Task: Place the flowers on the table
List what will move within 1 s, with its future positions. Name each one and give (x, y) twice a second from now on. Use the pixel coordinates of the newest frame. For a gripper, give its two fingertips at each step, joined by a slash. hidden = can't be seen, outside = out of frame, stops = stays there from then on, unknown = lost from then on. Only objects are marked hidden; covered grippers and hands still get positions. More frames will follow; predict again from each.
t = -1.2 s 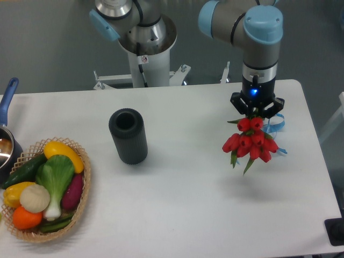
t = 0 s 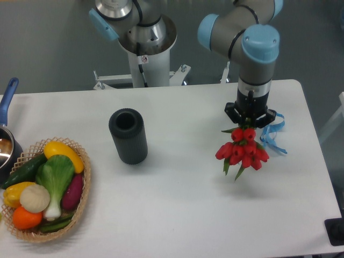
red tulip bouquet: (243, 148) (230, 163) (221, 176)
black robot gripper: (243, 128)/(250, 130) (232, 142)/(245, 145) (222, 149)/(250, 157)

